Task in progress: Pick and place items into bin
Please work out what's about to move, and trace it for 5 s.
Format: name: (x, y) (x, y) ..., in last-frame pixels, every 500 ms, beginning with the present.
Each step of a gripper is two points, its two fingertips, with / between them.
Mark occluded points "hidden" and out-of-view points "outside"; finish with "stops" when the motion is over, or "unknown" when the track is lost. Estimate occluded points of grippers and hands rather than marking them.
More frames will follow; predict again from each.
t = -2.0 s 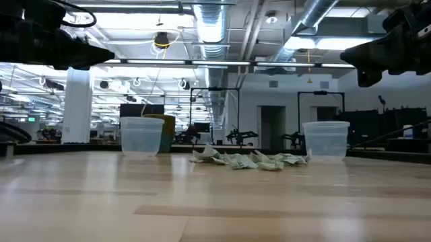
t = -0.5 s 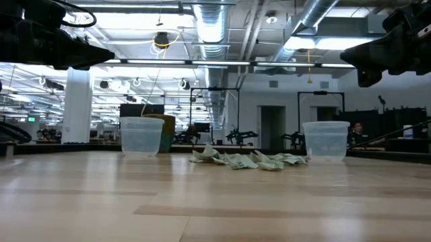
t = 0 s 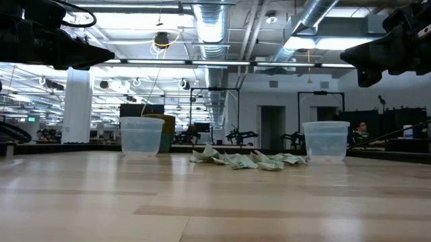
robot's right gripper: (345, 54)/(342, 57) (345, 54)/(342, 57) (345, 54)/(342, 57) (345, 54)/(342, 57) (345, 54)/(342, 57) (349, 19)/(345, 22) outside (306, 59)/(305, 60) (320, 113)/(317, 111) (318, 134)/(315, 131) (310, 135)/(307, 132)

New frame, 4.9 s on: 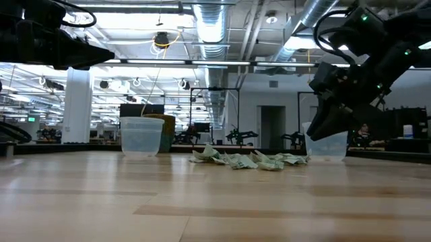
crumpled dollar bill: (296, 159) (296, 159) (297, 157) (296, 157) (294, 157) (295, 154) (304, 139) (313, 124) (321, 112) (322, 113) (324, 114)
crumpled dollar bill: (287, 157) (287, 157) (287, 157) (287, 157) (287, 157) (288, 157) (294, 157) (299, 157) (304, 157) stops
robot's right gripper: (312, 136)/(309, 133) (317, 154)/(311, 149) (316, 155)/(304, 144) (309, 155)/(300, 146) (307, 154)/(301, 148) (305, 151)/(304, 150) (306, 148)/(306, 148) (320, 122)/(320, 122) (325, 101)/(325, 101) (330, 105)/(330, 105) (326, 107)/(326, 107)

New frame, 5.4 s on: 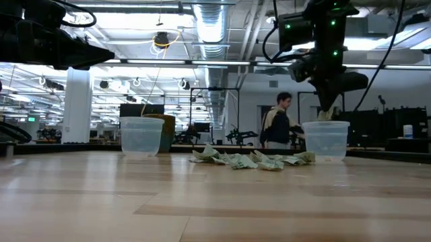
crumpled dollar bill: (325, 115) (324, 146) (323, 153) stops
robot's right gripper: (326, 109)/(326, 109) (328, 111)/(322, 108) (313, 106)/(305, 105) (316, 125)/(310, 121) (319, 145)/(312, 140) (315, 150)/(310, 145) (315, 152)/(309, 147) (313, 151)/(307, 147) (311, 151)/(306, 146) (314, 168)/(308, 163) (314, 158)/(313, 157)

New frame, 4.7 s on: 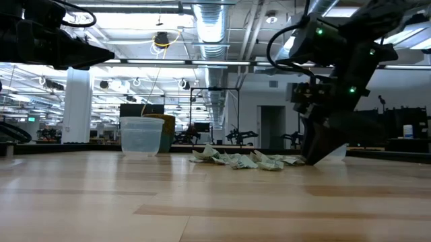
crumpled dollar bill: (299, 159) (301, 159) (301, 159) (299, 159) (298, 158) (303, 144) (319, 111) (324, 140) (325, 150) stops
robot's right gripper: (311, 163)/(306, 158) (313, 158)/(313, 157) (314, 158)/(312, 156) (307, 157)/(302, 152) (307, 170)/(305, 169) (306, 140)/(306, 140) (317, 102)/(317, 102) (323, 110)/(326, 107) (287, 103)/(292, 102) (278, 145)/(277, 140) (264, 167)/(265, 162)

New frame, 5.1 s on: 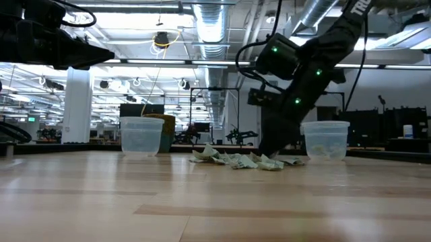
crumpled dollar bill: (272, 157) (278, 123) (295, 133) (313, 143) (327, 151) stops
crumpled dollar bill: (292, 161) (292, 161) (292, 161) (292, 161) (291, 161) (291, 159) (294, 154) (310, 131) (322, 104) (326, 131) (329, 148)
robot's right gripper: (264, 165)/(264, 163) (272, 122)/(272, 122) (315, 99)/(315, 99) (310, 115)/(317, 112) (289, 117)/(294, 115) (291, 159)/(294, 153) (298, 167)/(299, 165) (312, 119)/(312, 119) (322, 93)/(324, 93) (326, 98)/(329, 96) (327, 102)/(332, 100)

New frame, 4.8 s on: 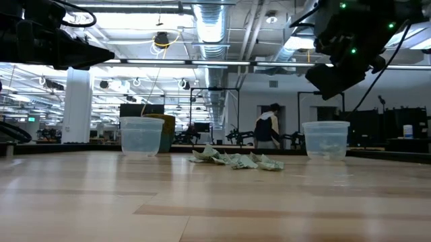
crumpled dollar bill: (258, 159) (258, 159) (258, 159) (258, 159) (257, 160) (256, 160) (262, 159) (280, 146) (303, 125) (325, 104) (325, 142)
robot's right gripper: (325, 98)/(329, 96) (319, 100)/(323, 99) (279, 94)/(281, 94) (264, 128)/(265, 127) (257, 148)/(259, 147) (256, 164)/(258, 162) (259, 167)/(259, 166) (283, 107)/(283, 107) (318, 97)/(318, 97) (320, 102)/(322, 101) (318, 103)/(325, 99)

